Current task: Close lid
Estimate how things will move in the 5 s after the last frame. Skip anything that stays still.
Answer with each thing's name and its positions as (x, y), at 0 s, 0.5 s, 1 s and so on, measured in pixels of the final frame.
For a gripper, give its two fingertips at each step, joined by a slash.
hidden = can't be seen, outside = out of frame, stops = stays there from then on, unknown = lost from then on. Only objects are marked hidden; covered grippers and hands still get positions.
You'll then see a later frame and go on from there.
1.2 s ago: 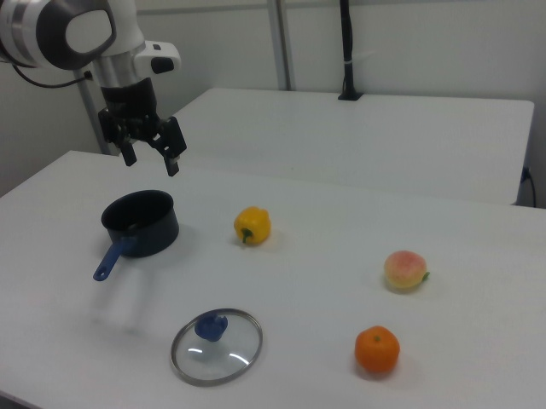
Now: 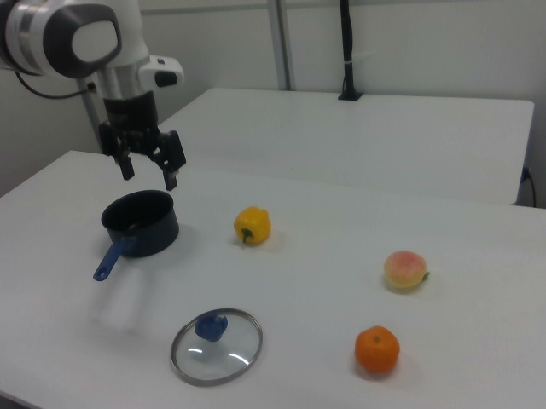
glass lid with blue knob: (217, 345) (217, 345) (217, 345) (217, 345) (217, 345) (217, 345) (216, 342) (206, 311) (188, 255) (169, 199) (152, 200)
gripper: (172, 188)/(132, 179) (184, 238)/(143, 227) (211, 302)/(168, 290) (234, 319)/(194, 307) (238, 336)/(199, 324) (236, 343)/(200, 330) (229, 345)/(207, 337) (226, 330)/(208, 323) (219, 267)/(200, 261) (179, 199)/(161, 196) (160, 199)/(143, 199)

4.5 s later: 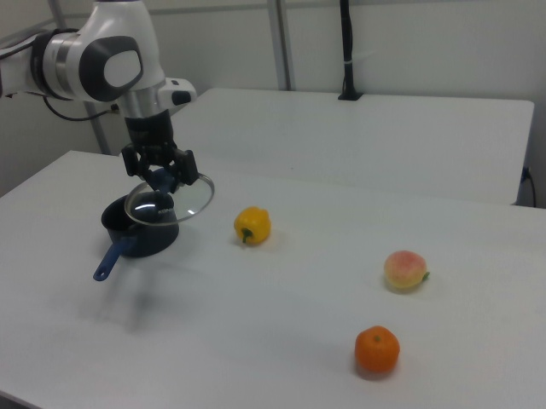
glass lid with blue knob: (169, 198) (151, 200) (134, 203) (136, 206) stops
gripper: (178, 199)/(161, 196) (159, 200)/(142, 199) (141, 204)/(125, 204) (144, 206)/(129, 207) (145, 206)/(129, 207) (146, 205)/(130, 206) (146, 206)/(130, 206) (144, 206)/(129, 207) (151, 200)/(117, 202) (136, 169)/(100, 169) (121, 160)/(81, 157)

